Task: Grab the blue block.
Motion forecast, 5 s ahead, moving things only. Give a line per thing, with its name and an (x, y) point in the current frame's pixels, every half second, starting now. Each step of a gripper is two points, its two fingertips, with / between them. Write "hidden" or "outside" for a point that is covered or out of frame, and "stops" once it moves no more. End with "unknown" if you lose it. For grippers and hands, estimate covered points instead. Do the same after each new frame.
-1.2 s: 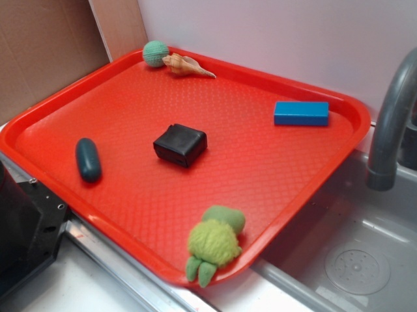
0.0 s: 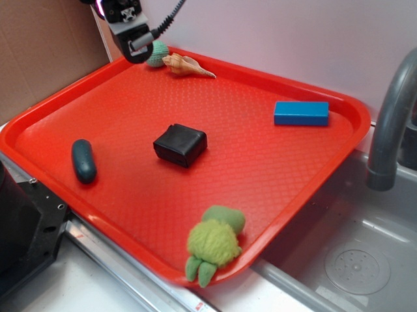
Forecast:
blue block: (301, 113) (301, 113) (301, 113) (303, 114) (305, 115) (261, 79) (162, 54) (88, 44) (84, 46) (92, 49) (96, 51)
robot's right gripper: (118, 21)/(141, 54) (163, 49)/(182, 78) (231, 73)/(248, 103) (278, 91)/(292, 122) (296, 110)/(305, 135) (257, 81)/(268, 102) (145, 52)/(167, 68) (70, 50)/(102, 62) (81, 57)/(112, 70) (88, 56)/(118, 68) (89, 58)/(119, 70)

